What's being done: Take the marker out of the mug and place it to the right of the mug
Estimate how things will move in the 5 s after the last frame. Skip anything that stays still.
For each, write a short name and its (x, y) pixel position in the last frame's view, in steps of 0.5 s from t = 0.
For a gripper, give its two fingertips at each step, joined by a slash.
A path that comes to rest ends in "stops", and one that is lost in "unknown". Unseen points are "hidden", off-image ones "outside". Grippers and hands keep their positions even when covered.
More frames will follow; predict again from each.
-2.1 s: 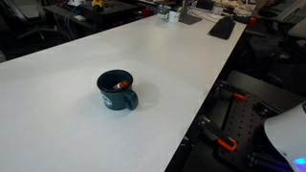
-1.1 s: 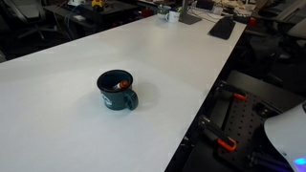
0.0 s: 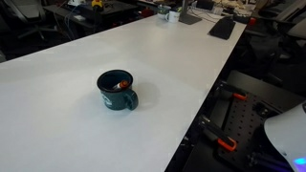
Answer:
gripper: outside outside outside outside (150, 6)/(134, 6) (150, 7)/(135, 7) (150, 25)/(135, 29) (144, 39)/(130, 46) (140, 49)/(130, 57) (135, 54)/(131, 60) (135, 56)/(132, 62)

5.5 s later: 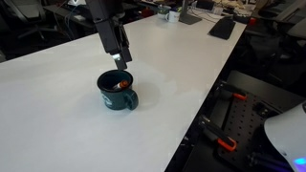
gripper: (128, 62)/(123, 69) (125, 74)/(119, 84) (124, 79)/(116, 89) (119, 83)/(116, 87) (117, 83)/(117, 83) (117, 83)/(117, 83) (108, 73)/(108, 73) (110, 71)/(107, 74) (114, 69)/(105, 77) (116, 70)/(107, 79) (117, 70)/(108, 79)

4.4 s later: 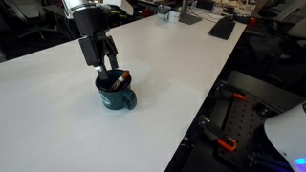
gripper: (115, 70)/(106, 79) (117, 70)/(108, 79) (117, 70)/(108, 79) (117, 71)/(108, 79) (116, 70)/(107, 79) (109, 65)/(99, 73) (110, 65)/(100, 73) (110, 65)/(100, 73) (110, 65)/(100, 73) (109, 66)/(99, 75) (105, 66)/(95, 75)

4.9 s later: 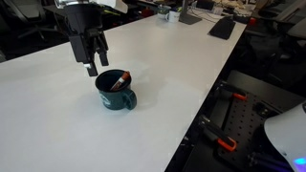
dark green mug: (115, 89) (115, 89) (115, 89) (115, 89) (115, 89) (115, 89) (107, 90) stops
marker with orange cap: (117, 85) (117, 85) (117, 85) (117, 85) (117, 85) (116, 85) (109, 86) stops
gripper: (105, 66)/(95, 75) (100, 67)/(92, 75) (96, 57)/(86, 68) (99, 50)/(86, 62) (113, 59)/(102, 71) (116, 68)/(110, 76) (114, 70)/(112, 74) (115, 59)/(107, 71) (110, 56)/(98, 70) (111, 60)/(99, 74) (115, 67)/(104, 82)

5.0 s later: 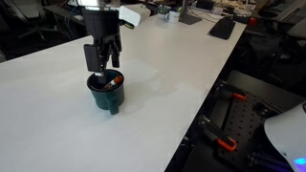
gripper: (115, 67)/(104, 82) (116, 74)/(109, 84) (116, 69)/(106, 83) (108, 67)/(98, 82) (103, 71)/(94, 84) (106, 75)/(100, 85) (112, 73)/(104, 87) (114, 77)/(110, 84) (113, 82)/(112, 83) (114, 81)/(113, 83) (116, 77)/(111, 87)

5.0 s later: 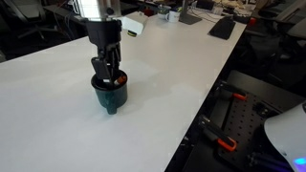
dark green mug: (110, 90) (110, 90) (110, 90) (100, 90) (93, 90) stops
marker with orange cap: (112, 86) (112, 86) (112, 86) (94, 70) (82, 57) (90, 52) (106, 55) (116, 67) (119, 74) (128, 72) (133, 64)
gripper: (116, 77)/(111, 87) (115, 81)/(113, 84) (114, 81)/(113, 84) (100, 72)/(97, 75) (81, 49)/(77, 51) (92, 45)/(89, 47) (108, 50)/(106, 52) (118, 64)/(116, 65) (122, 71)/(120, 73) stops

